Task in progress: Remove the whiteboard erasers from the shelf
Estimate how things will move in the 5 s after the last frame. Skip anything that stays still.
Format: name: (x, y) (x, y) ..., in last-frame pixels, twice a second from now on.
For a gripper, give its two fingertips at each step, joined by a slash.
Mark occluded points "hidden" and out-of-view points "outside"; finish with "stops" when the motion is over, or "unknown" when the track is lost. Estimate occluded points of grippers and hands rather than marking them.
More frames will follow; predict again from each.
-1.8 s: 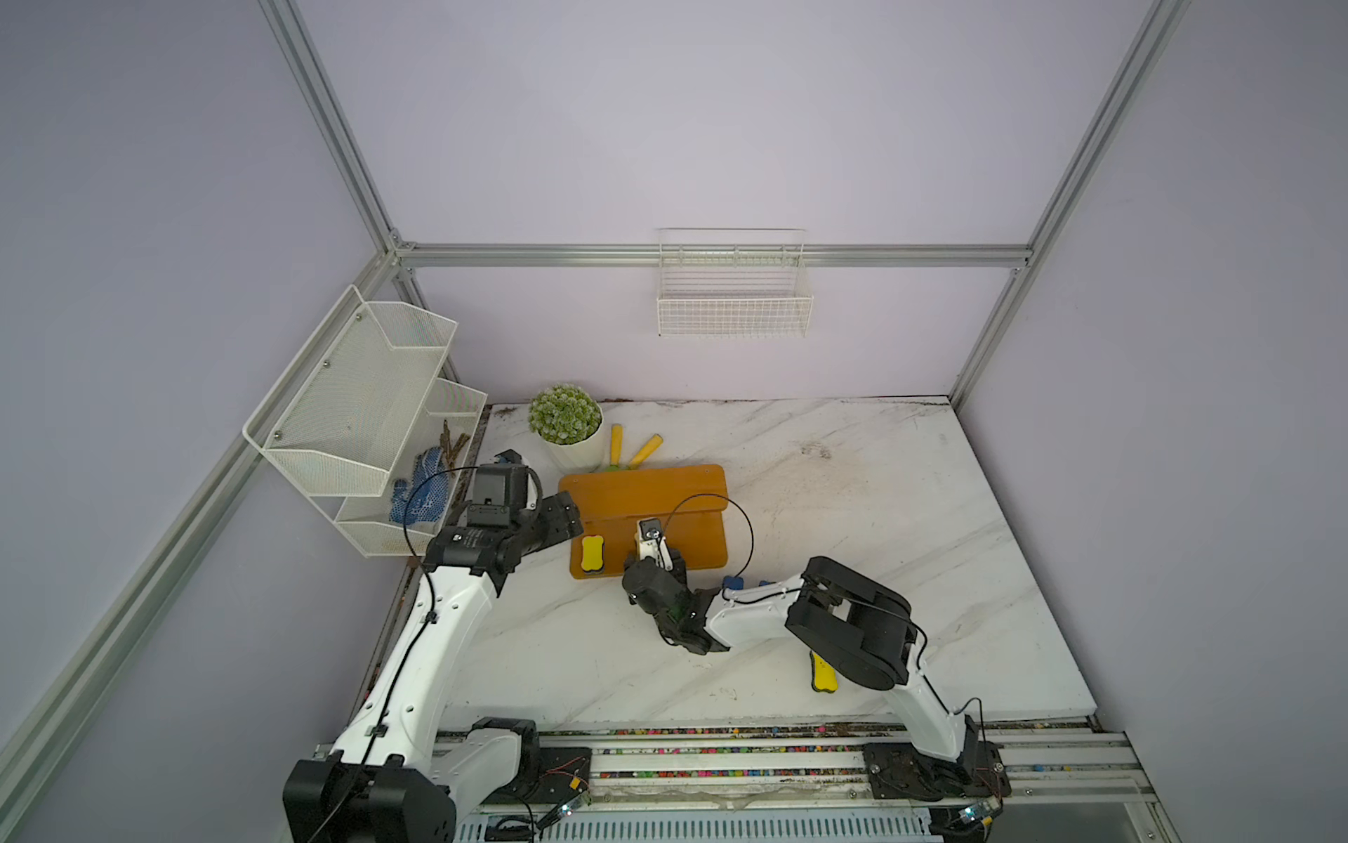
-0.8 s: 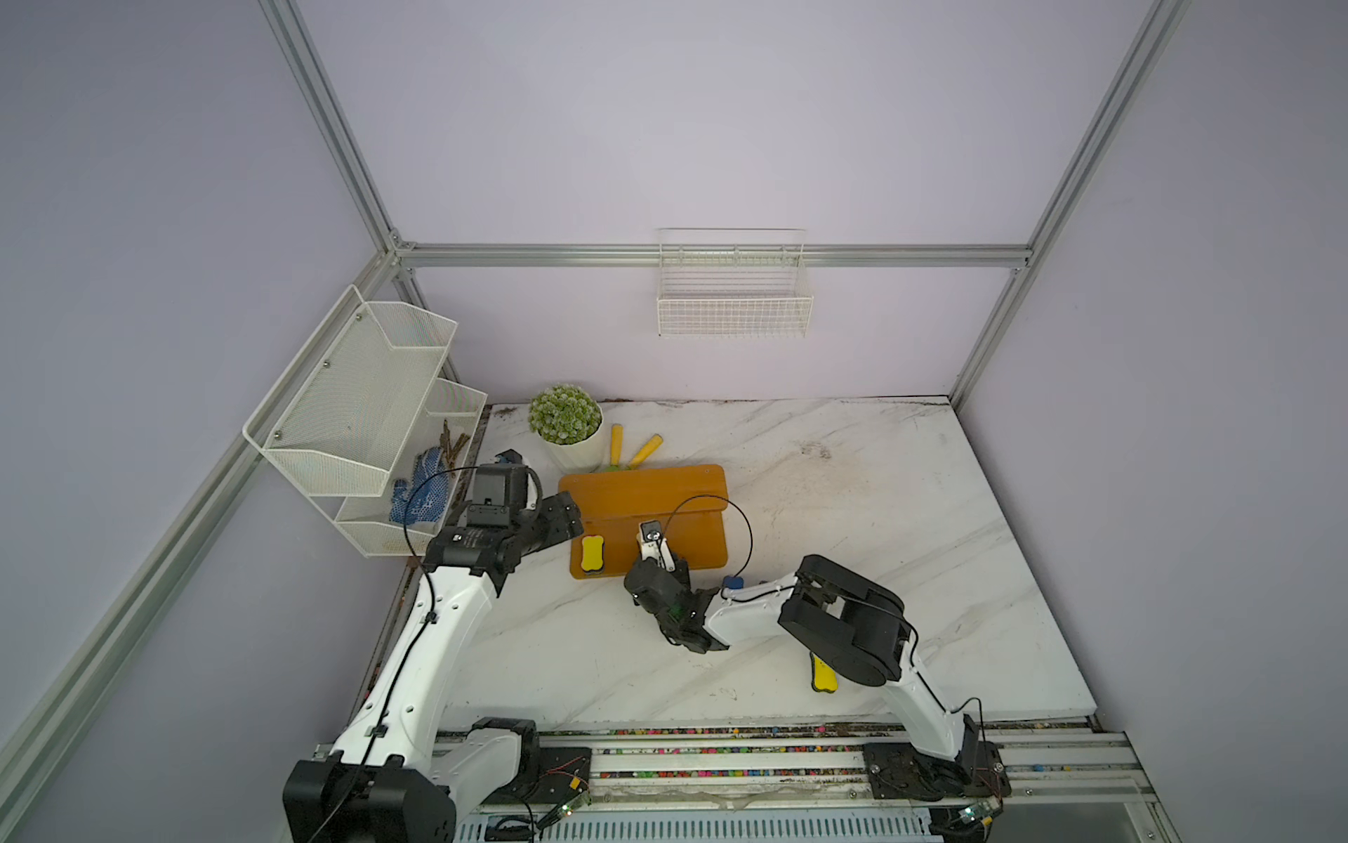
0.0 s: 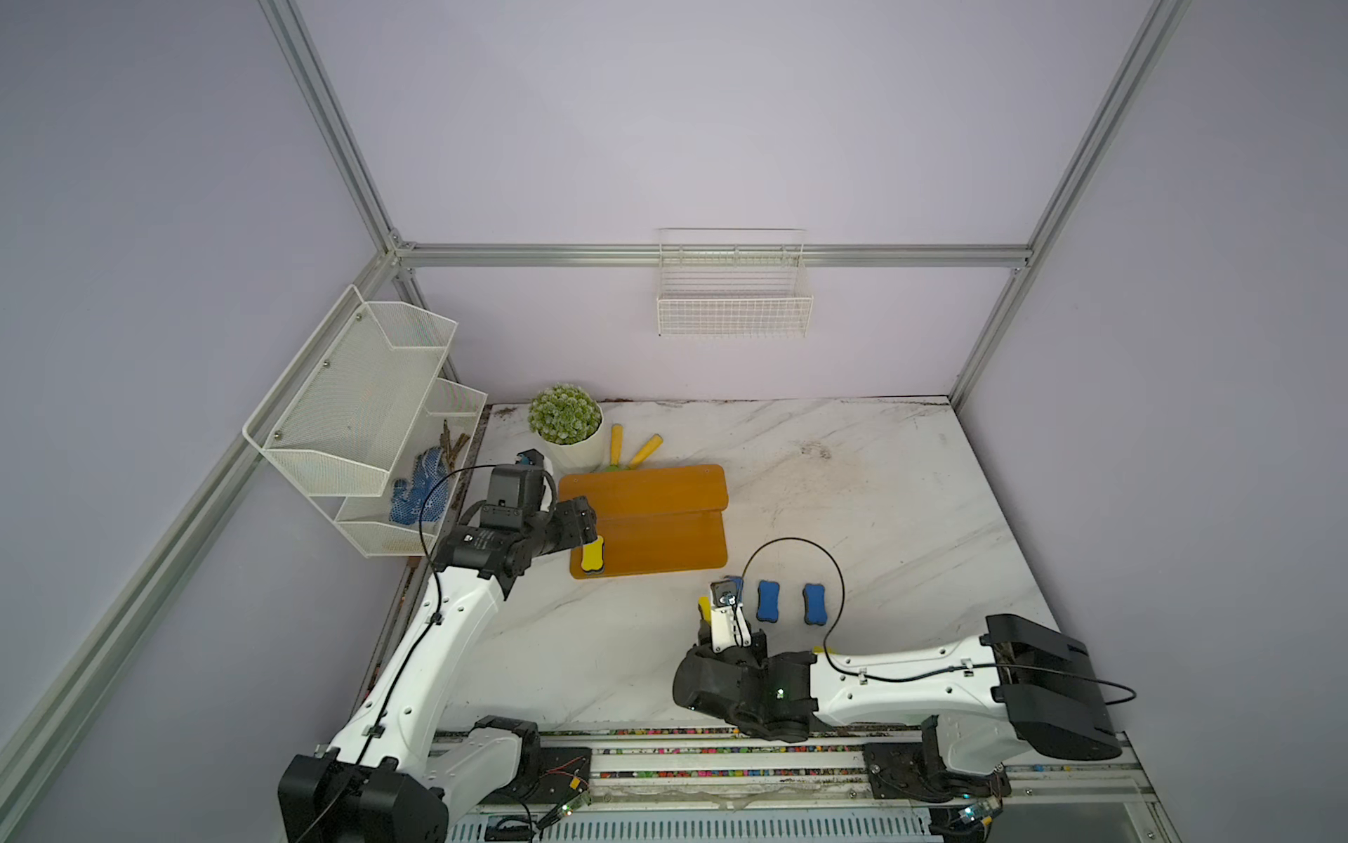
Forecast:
yellow whiteboard eraser: (712, 617) (765, 655) (775, 666) stops
robot's left gripper: (553, 526)/(595, 515) (553, 526)/(594, 515) (550, 525)/(592, 514) (549, 525)/(591, 514) (549, 525)/(591, 514) (579, 548)/(621, 545) (568, 575)/(619, 571) (565, 573)/(611, 569) (581, 549)/(620, 546) stops
robot's right gripper: (704, 621)/(723, 617) (755, 657)/(774, 656) (765, 666)/(782, 667) (764, 672)/(789, 673) (757, 666)/(787, 666) (763, 586)/(790, 583) (774, 584)/(811, 569) (781, 571)/(818, 556) (780, 573)/(815, 557) (784, 577)/(816, 561) (791, 581)/(819, 565)

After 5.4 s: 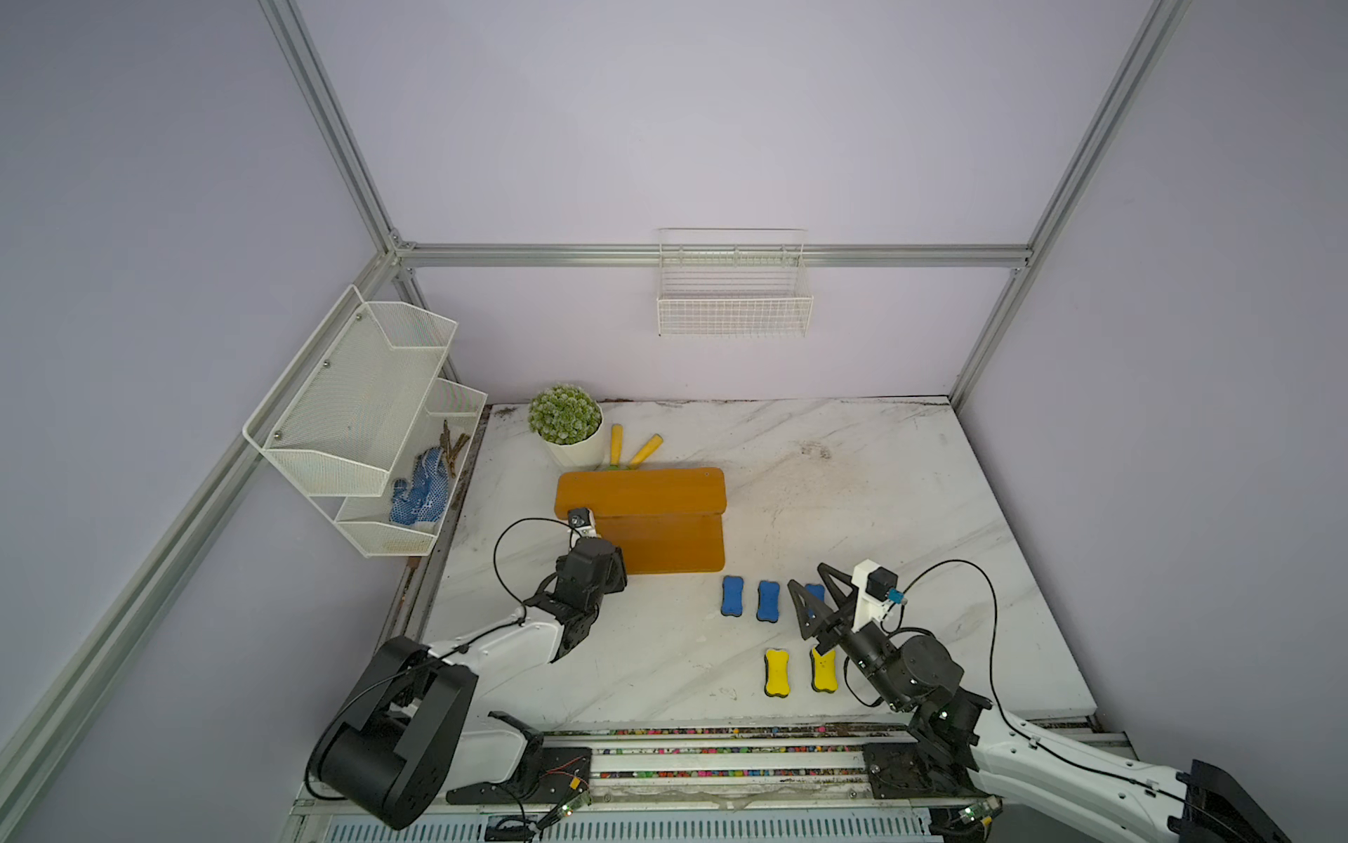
robot's left gripper: (583, 556)/(615, 551) (580, 559)/(610, 554) (573, 559)/(606, 552) (583, 549)/(614, 542) (579, 558)/(608, 550) (566, 561)/(597, 552) (522, 532)/(556, 516) (540, 502)/(575, 484) (562, 497)/(592, 481) (584, 490)/(614, 478) (584, 524)/(618, 524)

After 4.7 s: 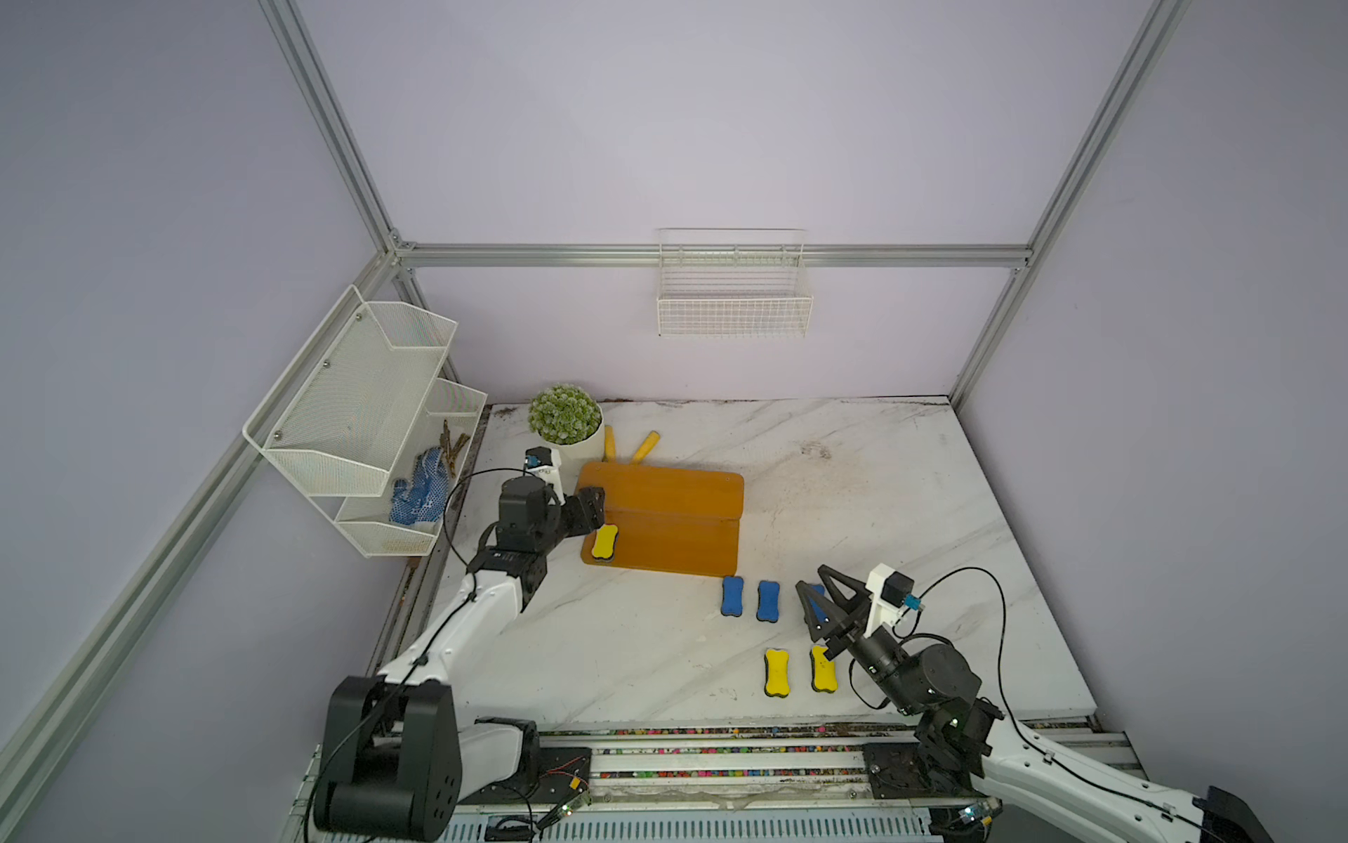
yellow whiteboard eraser: (604, 542) (604, 542) (604, 542) (604, 542) (605, 542) (606, 542) (609, 541) (612, 540) (623, 555) (631, 566) (632, 567)
robot's left gripper: (569, 499)/(602, 492) (582, 549)/(616, 548) (590, 534)/(623, 535) (597, 534)/(627, 533) (586, 556)/(622, 555) (590, 548)/(622, 546) (594, 550)/(621, 548) (605, 544)/(616, 543) (614, 557)/(626, 557) (609, 555)/(639, 555) (621, 575)/(652, 576)

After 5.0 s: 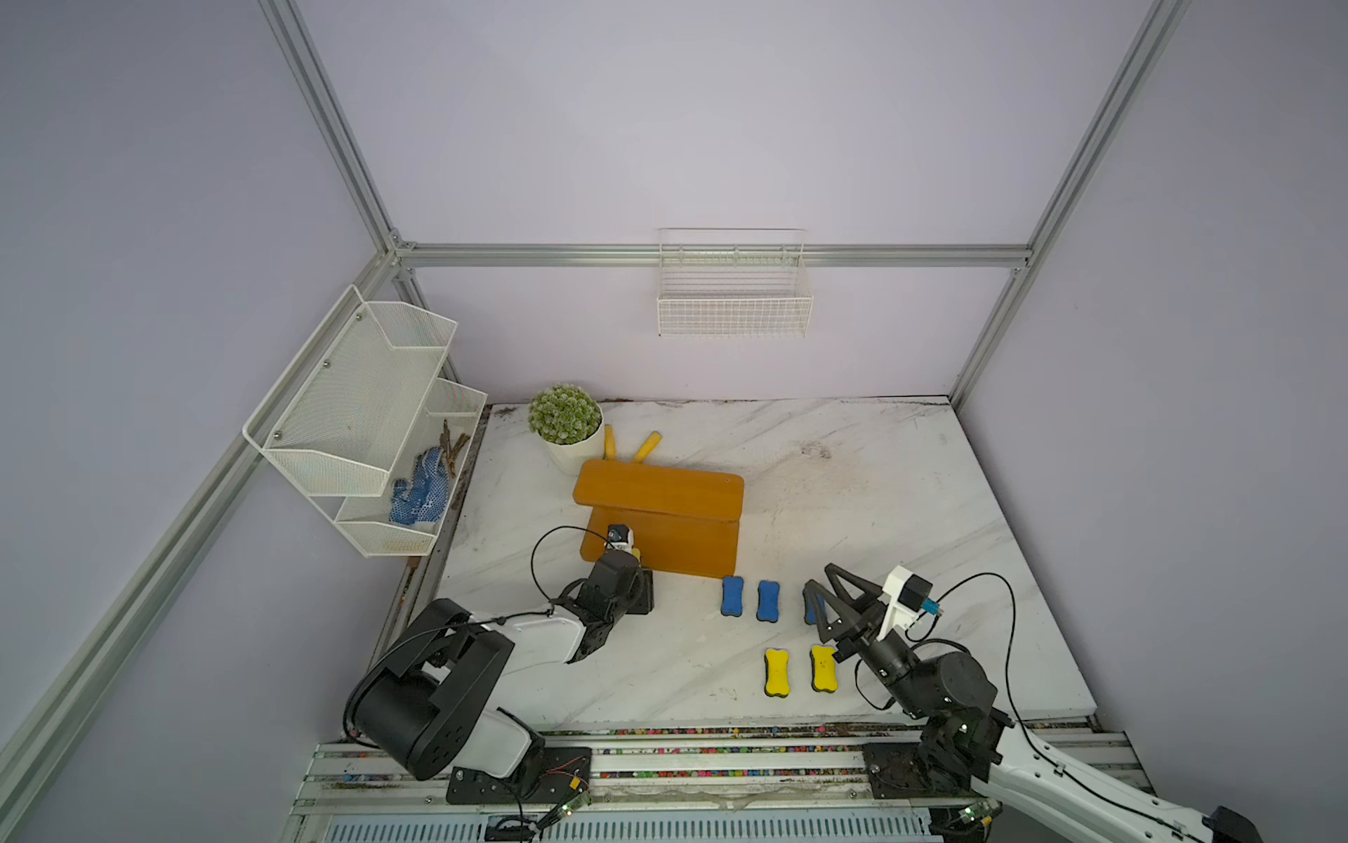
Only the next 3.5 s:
yellow whiteboard eraser: (632, 567) (657, 575) hidden hidden hidden (733, 664) stops
robot's left gripper: (621, 577)/(651, 578) (651, 584)/(667, 585) (710, 657)/(727, 661) (727, 668)/(743, 672) (718, 668)/(751, 675) (655, 555)/(713, 577) (531, 522)/(582, 526) (521, 517)/(570, 517)
robot's right gripper: (807, 583)/(825, 568) (807, 583)/(826, 567) (824, 578)/(843, 564) (828, 575)/(849, 562) (825, 576)/(848, 562) (815, 549)/(873, 538) (862, 529)/(918, 535) (873, 499)/(927, 509)

